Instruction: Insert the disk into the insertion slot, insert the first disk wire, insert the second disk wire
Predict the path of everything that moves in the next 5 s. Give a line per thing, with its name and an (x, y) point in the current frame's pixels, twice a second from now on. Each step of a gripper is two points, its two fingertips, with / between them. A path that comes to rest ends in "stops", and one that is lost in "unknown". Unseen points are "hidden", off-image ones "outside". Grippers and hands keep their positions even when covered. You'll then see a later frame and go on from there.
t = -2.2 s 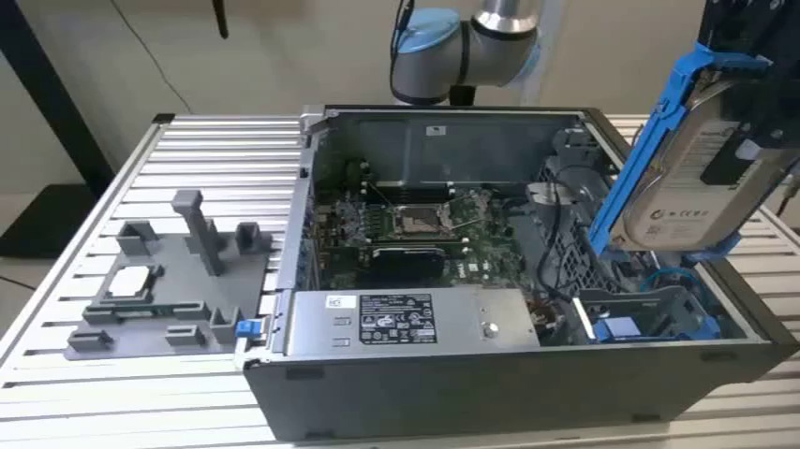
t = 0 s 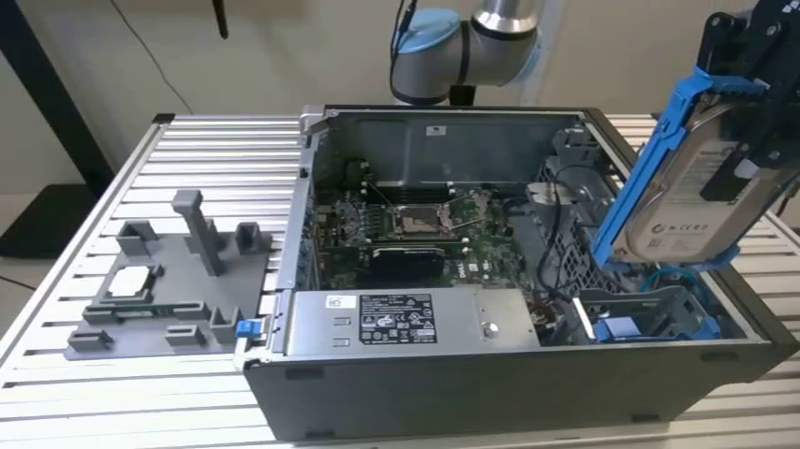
hard disk in blue caddy: (698, 176) (696, 181) (692, 191) (688, 200) (683, 209) (680, 217) (676, 225) (672, 233) stops
gripper: (703, 185)/(703, 185) (703, 191)/(703, 191) (702, 198)/(702, 198) (698, 206)/(698, 206) (695, 215)/(695, 215) (693, 223)/(693, 223) (689, 231)/(689, 231) (685, 237)/(685, 237) stops

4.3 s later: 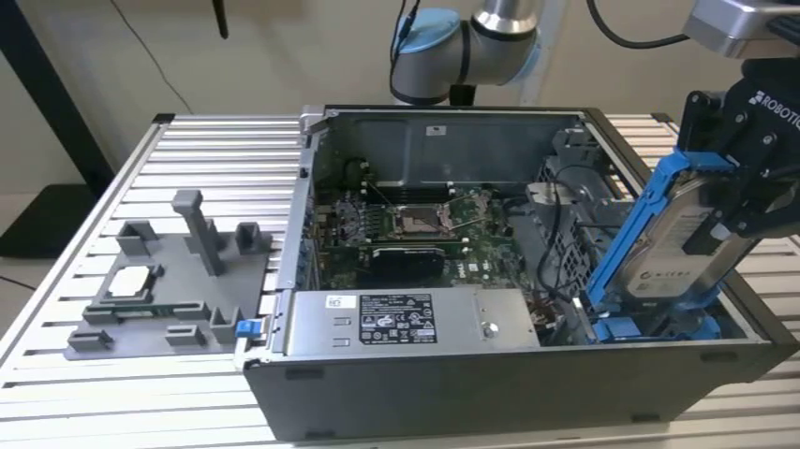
hard disk in blue caddy: (671, 234) (670, 236) (669, 237) (668, 238) (666, 240) (664, 242) (662, 244) (661, 248) (658, 253) (655, 258) (651, 266)
gripper: (685, 239)/(685, 239) (685, 239)/(685, 239) (683, 240)/(683, 240) (682, 242)/(682, 242) (679, 242)/(679, 242) (678, 245)/(678, 245) (677, 248)/(677, 248) (675, 250)/(675, 250) (672, 254)/(672, 254) (667, 260)/(667, 260) (662, 266)/(662, 266)

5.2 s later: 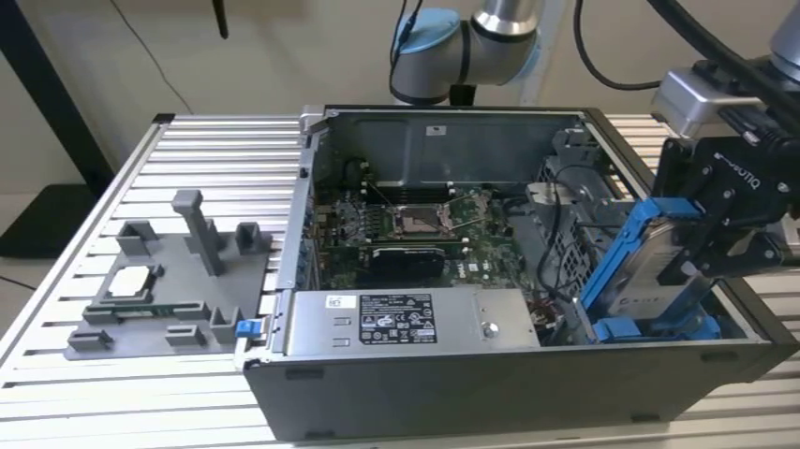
hard disk in blue caddy: (650, 269) (648, 272) (637, 294) (619, 329) (617, 334) stops
gripper: (660, 269)/(660, 269) (657, 273)/(657, 273) (657, 273)/(657, 273) (642, 228)/(693, 305) (643, 226)/(695, 303) (649, 216)/(704, 293) (655, 205)/(713, 283) (647, 198)/(702, 274) (629, 189)/(680, 261) (619, 183)/(667, 252) (621, 183)/(668, 251)

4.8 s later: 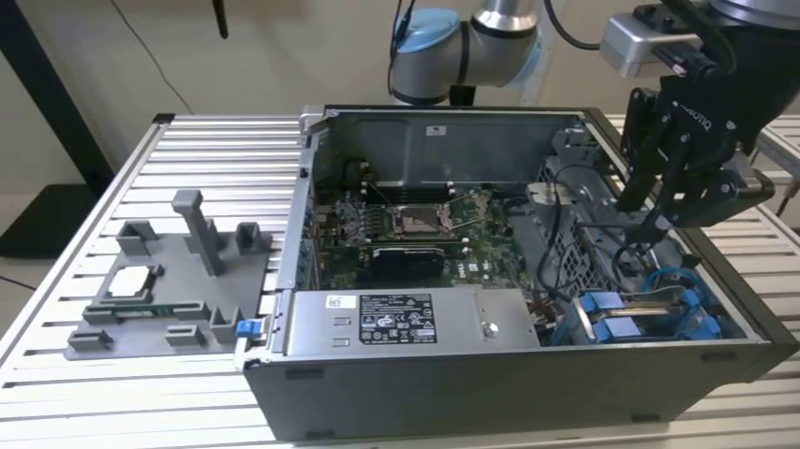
gripper: (619, 182)/(666, 250) (622, 186)/(671, 253) (621, 192)/(671, 259) (622, 195)/(672, 261) (620, 195)/(670, 261) (617, 194)/(666, 261) (617, 193)/(667, 260) (618, 193)/(668, 259) (636, 233)/(636, 233) stops

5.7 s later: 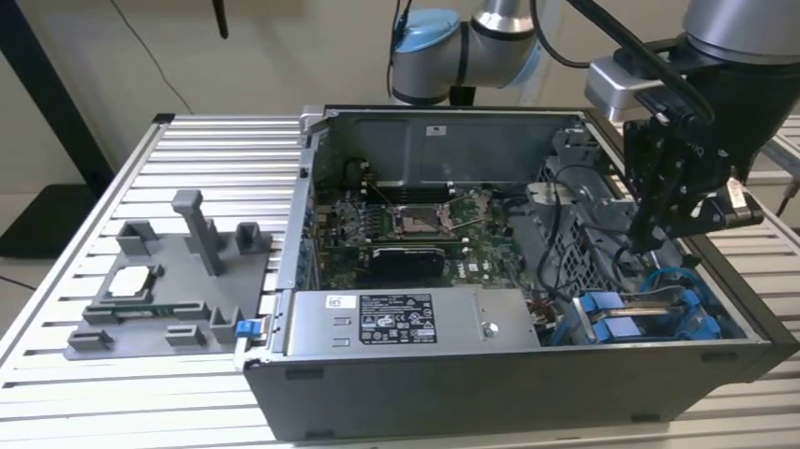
black disk cable with connector: (624, 237) (627, 243) (630, 247) (631, 249) (633, 250) (635, 251) (638, 251) (641, 252) stops
gripper: (642, 241)/(642, 241) (647, 252)/(647, 252) (650, 258)/(650, 258) (655, 262)/(655, 262) (660, 264)/(660, 264) (662, 266)/(662, 266) (666, 269)/(666, 269) (672, 272)/(672, 272) stops

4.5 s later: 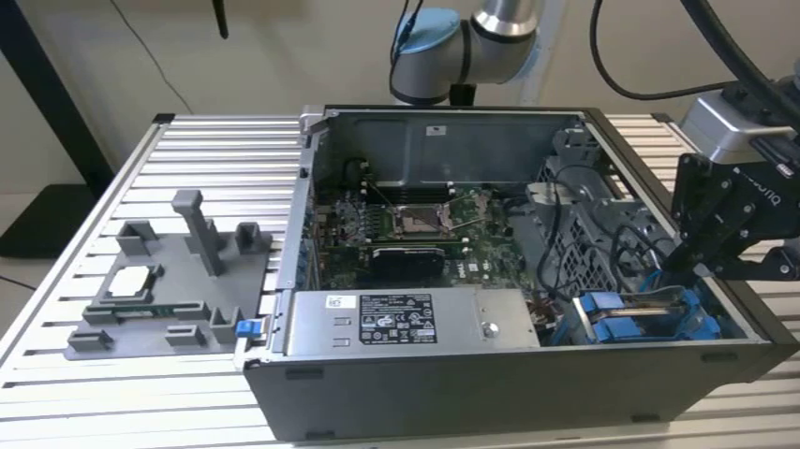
gripper: (675, 274)/(675, 274) (674, 273)/(674, 273) (671, 273)/(671, 273) (668, 277)/(668, 277) (666, 279)/(666, 279) (667, 282)/(667, 282) (666, 284)/(666, 284) stops

